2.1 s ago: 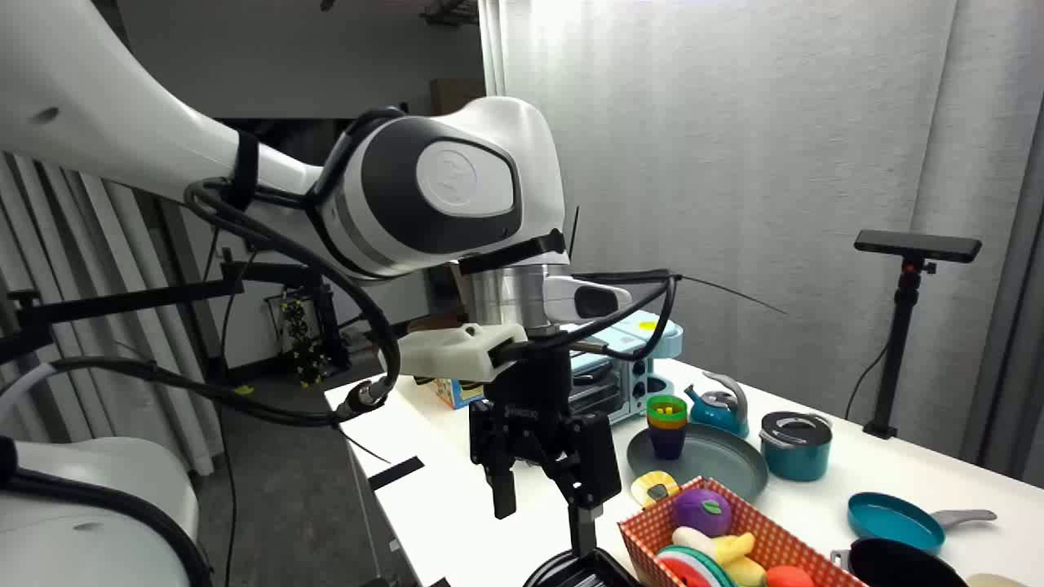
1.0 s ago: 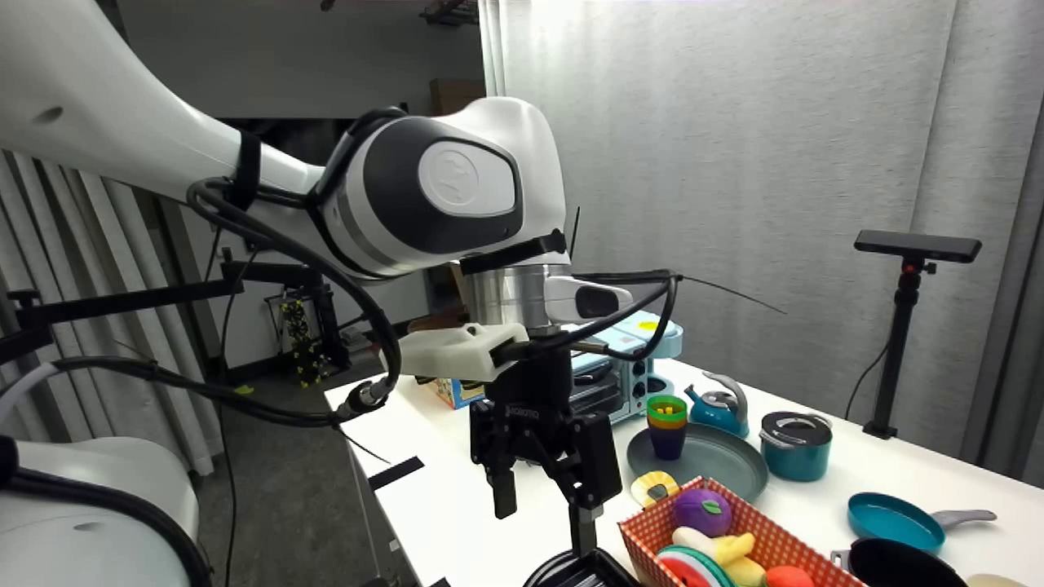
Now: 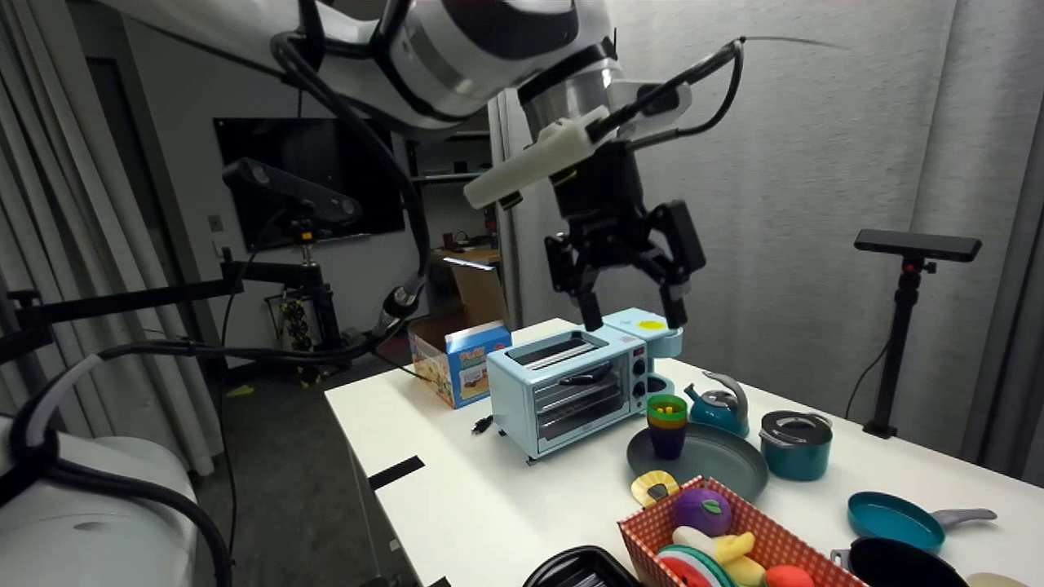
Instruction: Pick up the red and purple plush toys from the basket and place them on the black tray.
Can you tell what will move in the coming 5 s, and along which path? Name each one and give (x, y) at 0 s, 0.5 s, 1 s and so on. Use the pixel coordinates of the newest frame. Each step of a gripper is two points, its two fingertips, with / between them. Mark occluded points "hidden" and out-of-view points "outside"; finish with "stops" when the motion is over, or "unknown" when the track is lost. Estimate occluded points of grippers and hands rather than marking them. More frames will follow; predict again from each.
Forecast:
gripper: (678, 329)/(601, 332) (708, 294)/(632, 300) (713, 306)/(636, 310) (743, 400)/(671, 385) (775, 480)/(711, 450) (774, 509)/(710, 474) outside/(707, 545) outside/(744, 551) outside/(753, 556) outside/(779, 575) outside/(784, 572)

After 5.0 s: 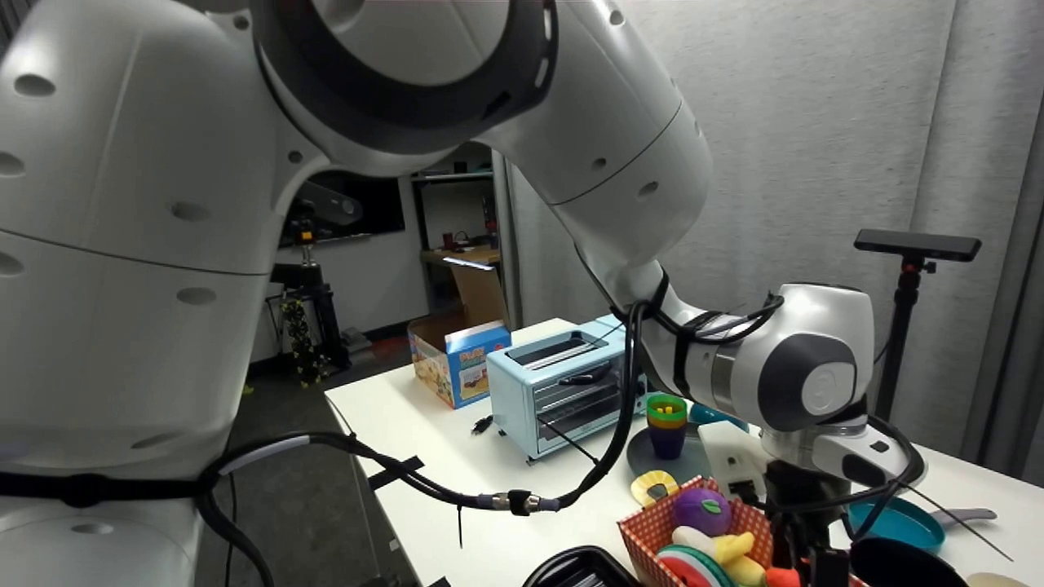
red plush toy: hidden hidden hidden (801, 517) (721, 502) (622, 544) (607, 564) (599, 582) hidden hidden hidden
gripper: outside/(784, 572) outside outside (811, 516)/(801, 507) (728, 496)/(719, 487) (630, 535)/(620, 526) (606, 563)/(596, 554) outside (664, 585)/(618, 550) (687, 550)/(633, 516) (717, 502)/(663, 472)

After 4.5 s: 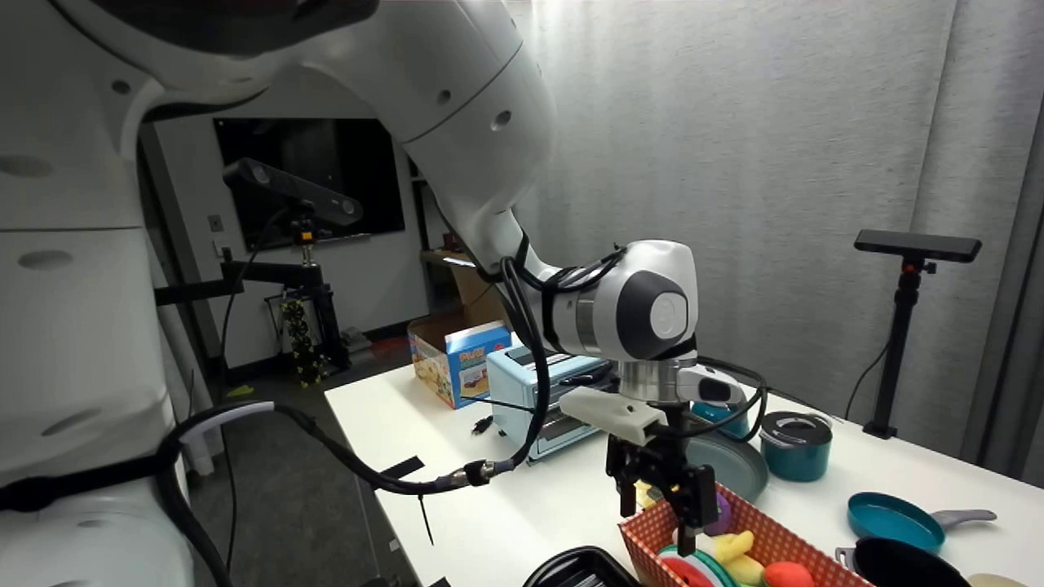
purple plush toy: (701, 514) (701, 514) (701, 514) (701, 514) (705, 514) (712, 515) (688, 508) (638, 496) (589, 524) (565, 558) (569, 574)
gripper: (686, 553)/(632, 518) (716, 503)/(662, 474) (728, 519)/(679, 485) (739, 524)/(694, 489) (732, 515)/(711, 496) (736, 515)/(732, 511) (723, 490)/(719, 487) (669, 473)/(665, 470) (607, 514)/(603, 511) (584, 552)/(580, 548) (587, 569)/(583, 566)

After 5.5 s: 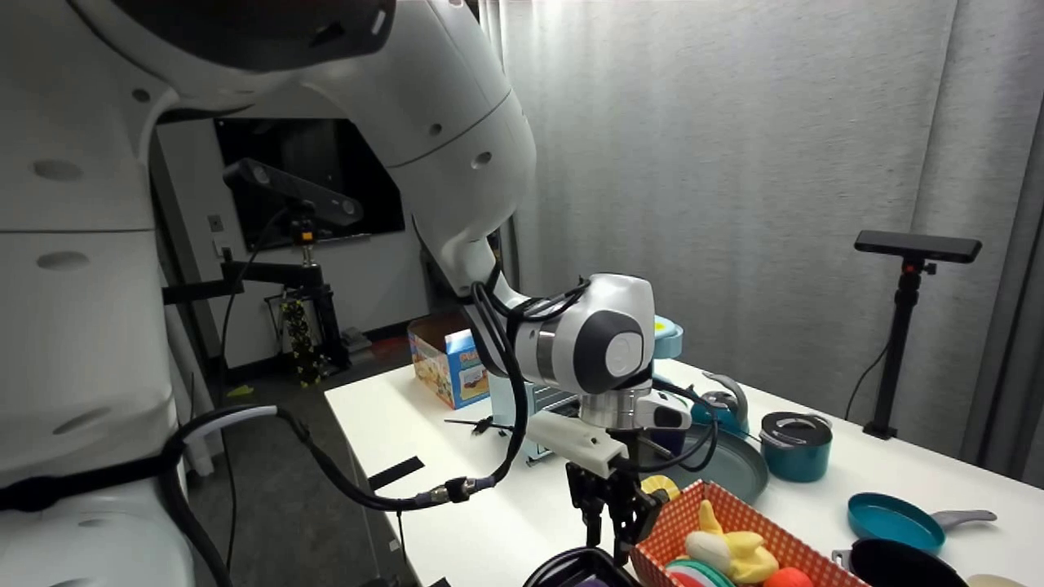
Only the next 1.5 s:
gripper: (621, 563)/(596, 546) (648, 542)/(596, 511) (687, 491)/(626, 472) (692, 458)/(629, 443)

